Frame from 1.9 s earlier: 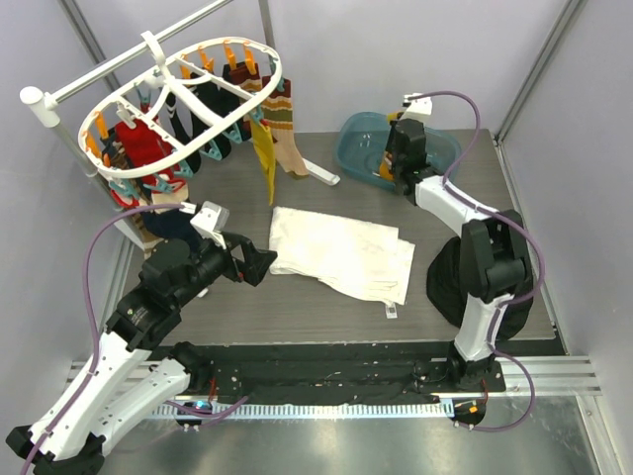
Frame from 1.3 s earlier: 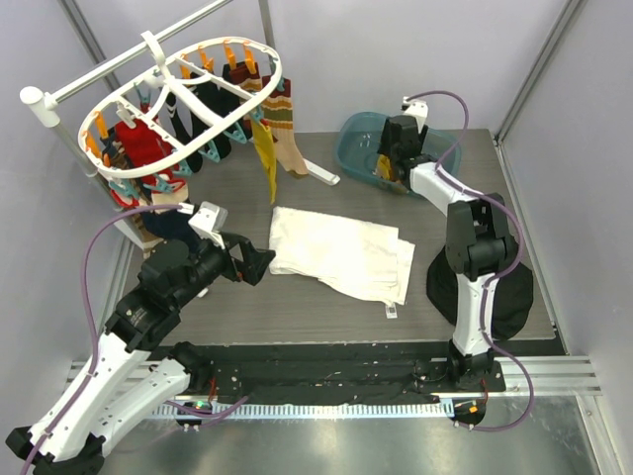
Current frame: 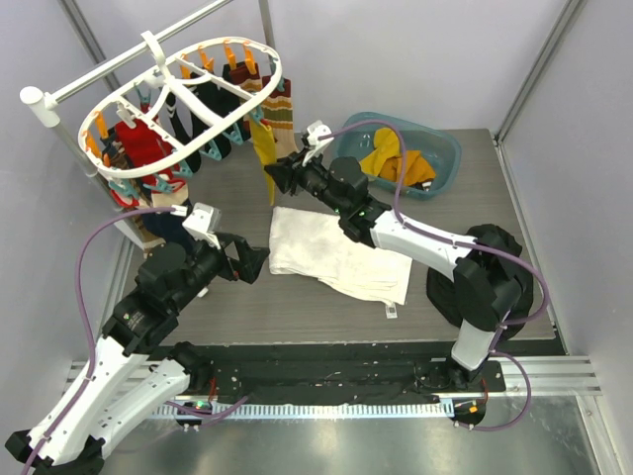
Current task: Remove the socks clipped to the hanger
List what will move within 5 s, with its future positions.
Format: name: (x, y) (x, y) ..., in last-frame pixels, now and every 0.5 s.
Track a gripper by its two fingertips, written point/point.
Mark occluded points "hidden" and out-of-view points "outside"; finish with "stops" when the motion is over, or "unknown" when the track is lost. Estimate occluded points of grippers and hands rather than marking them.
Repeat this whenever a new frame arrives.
long yellow sock: (265, 157) (262, 170) (259, 168) (261, 174) (263, 174) (267, 179) (268, 185) (268, 187) (270, 193) (270, 212) (270, 233)
navy sock with red and beige cuff: (177, 218) (177, 218) (182, 216) (192, 214) (193, 214) (180, 216) (169, 217) (163, 217) (163, 217) (170, 216) (185, 214)
navy sock with red and beige cuff: (148, 218) (151, 218) (155, 220) (162, 221) (163, 222) (153, 220) (146, 217) (143, 216) (143, 216) (147, 217) (157, 219)
robot's left gripper: (235, 236)/(268, 248) (228, 231)/(263, 240) (235, 200)/(269, 206) (259, 201)/(260, 202) (262, 207)/(263, 207) (265, 212)/(266, 212) (267, 214)/(267, 214) stops
robot's right gripper: (267, 167)/(275, 161) (263, 161)/(263, 161) (261, 159)/(261, 159) (261, 161)/(262, 160) (262, 138)/(282, 131) (266, 110)/(288, 100) (256, 121)/(276, 109) (242, 123)/(259, 112) (251, 118)/(257, 115) (251, 116)/(257, 113) (252, 134)/(274, 122)

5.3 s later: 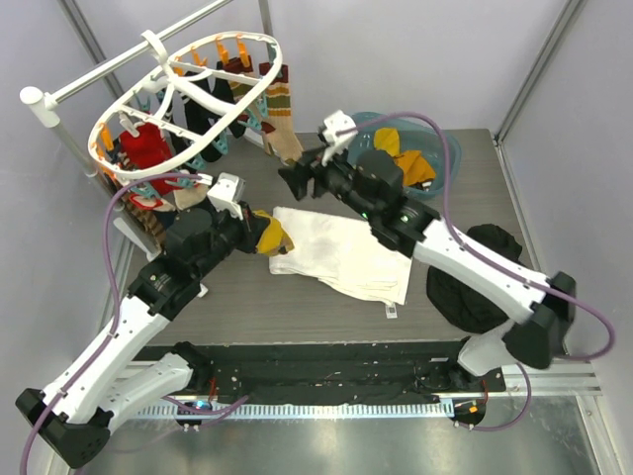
long yellow sock: (272, 236) (284, 244) (285, 232) (341, 172) (374, 141) (377, 148) (373, 162) stops
navy sock with red and beige cuff: (195, 213) (201, 211) (206, 209) (202, 210) (194, 213) (185, 215) (176, 217) stops
navy sock with red and beige cuff: (164, 221) (170, 221) (175, 221) (172, 221) (165, 221) (158, 219) (151, 218) stops
robot's left gripper: (267, 218)/(267, 218) (284, 232)/(284, 232) (286, 234)/(290, 238) (245, 216)/(279, 230) (204, 219)/(244, 221) (187, 217)/(229, 215) (184, 217)/(219, 214) (214, 212)/(216, 212) (154, 225)/(193, 215) stops
robot's right gripper: (280, 170)/(303, 153) (295, 245)/(310, 218) (289, 235)/(289, 235) (343, 169)/(343, 169) (387, 136)/(388, 136) (400, 150)/(420, 154) (403, 134)/(424, 138) (386, 151)/(405, 153) (361, 158)/(381, 157) stops

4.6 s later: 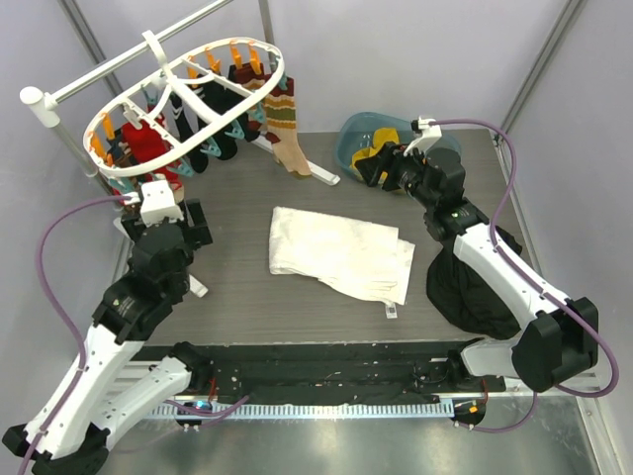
navy sock with red and beige cuff: (175, 217) (172, 217) (173, 217) (177, 217) (182, 217) (198, 214) (216, 212) (231, 216) (239, 222) (243, 226) (244, 226)
navy sock with red and beige cuff: (150, 218) (148, 218) (146, 218) (146, 218) (149, 218) (155, 220) (170, 224) hidden hidden hidden hidden
robot's left gripper: (155, 222)/(194, 212) (157, 222)/(196, 216) (168, 217)/(199, 213) (155, 216)/(190, 211) (147, 229)/(182, 221) (178, 216)/(195, 214) (210, 210)/(211, 210) (234, 214)/(234, 214) (239, 219)/(239, 219) stops
robot's right gripper: (358, 163)/(378, 161) (359, 162)/(379, 160) (355, 169)/(375, 166) (350, 173)/(370, 169) (348, 174)/(368, 169) (348, 175)/(368, 170) (314, 196)/(333, 186) (254, 234)/(271, 214) (238, 200)/(253, 173) (222, 197)/(232, 166) (213, 188)/(221, 157)

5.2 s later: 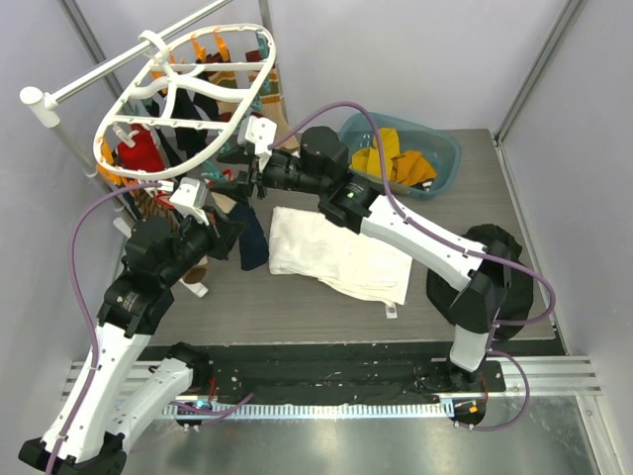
navy sock with red and beige cuff: (244, 227) (245, 227) (246, 228) (246, 233) (247, 233) (248, 232) (249, 228) (316, 188) (384, 155) (411, 157) (411, 157)
robot's left gripper: (242, 223)/(242, 223) (242, 223)/(243, 223) (243, 224)/(243, 224) (244, 225)/(244, 225) (243, 228)/(244, 228) (249, 230)/(249, 230) (254, 230)/(255, 230) (220, 221)/(250, 227) (182, 228)/(219, 222) (187, 224)/(221, 218) (190, 223)/(224, 216)
robot's right gripper: (210, 187)/(217, 159) (207, 181)/(212, 161) (204, 179)/(210, 158) (205, 167)/(207, 161) (214, 199)/(225, 172) (253, 246)/(260, 211) (261, 225)/(261, 225) (329, 173)/(330, 173) (401, 130)/(404, 130) (412, 139)/(432, 146) (366, 146)/(384, 146)

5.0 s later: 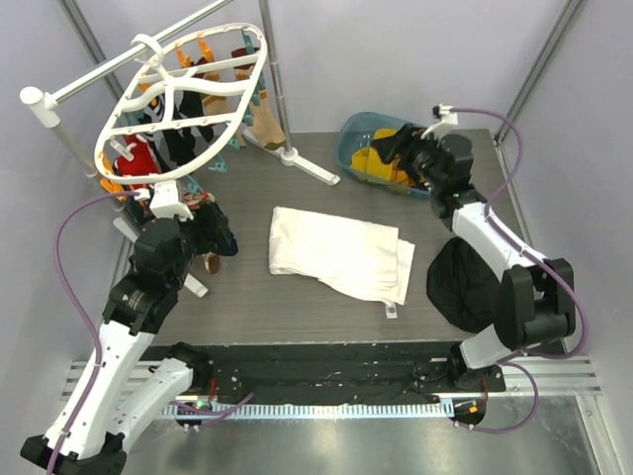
navy sock with red and beige cuff: (211, 224) (208, 226) (204, 223) (196, 225) (206, 221) (219, 217) (222, 219) (222, 220) (222, 225) stops
robot's left gripper: (190, 222)/(224, 216) (183, 234)/(218, 228) (171, 244)/(207, 235) (170, 245)/(205, 236) (171, 245)/(206, 237) (200, 244)/(232, 241) (223, 238)/(252, 239) (240, 238)/(240, 238) (244, 245)/(245, 245) stops
robot's right gripper: (373, 142)/(392, 144) (263, 208)/(274, 193) (217, 236)/(224, 221) (207, 226)/(210, 219) (206, 222)/(206, 222) (222, 208)/(222, 208) (223, 216)/(224, 216) (230, 220)/(234, 216) (231, 180)/(244, 169) (196, 178)/(212, 162) (182, 197)/(200, 176)

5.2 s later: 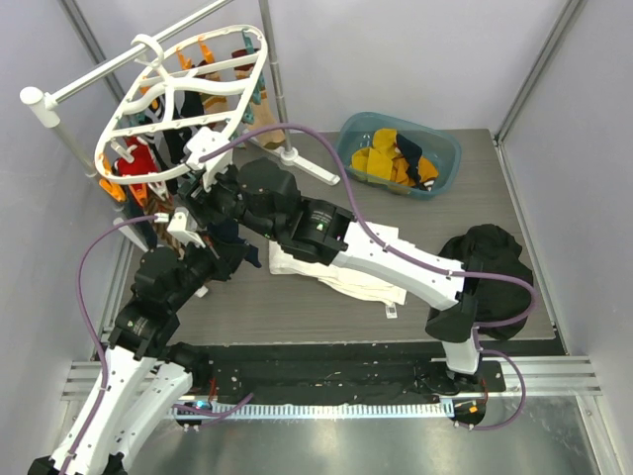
navy sock with red and beige cuff: (225, 228) (225, 231) (230, 239) (237, 248) (250, 248) (261, 240) (312, 207) (373, 146) (397, 132) (401, 144) (404, 153)
robot's left gripper: (246, 245)/(246, 245) (245, 245)/(246, 245) (242, 247)/(243, 247) (246, 250)/(247, 250) (265, 254)/(266, 254) (271, 250)/(272, 251) (260, 245)/(281, 256) (259, 247)/(282, 258) (258, 247)/(281, 259) (257, 246)/(280, 259) (241, 247)/(269, 253)
robot's right gripper: (178, 196)/(196, 174) (188, 182)/(191, 179) (184, 190)/(194, 181) (224, 226)/(245, 202) (277, 282)/(291, 254) (271, 266)/(283, 248) (324, 200)/(324, 200) (394, 115)/(394, 115) (411, 109)/(412, 109) (421, 150)/(441, 154) (429, 144)/(456, 152)

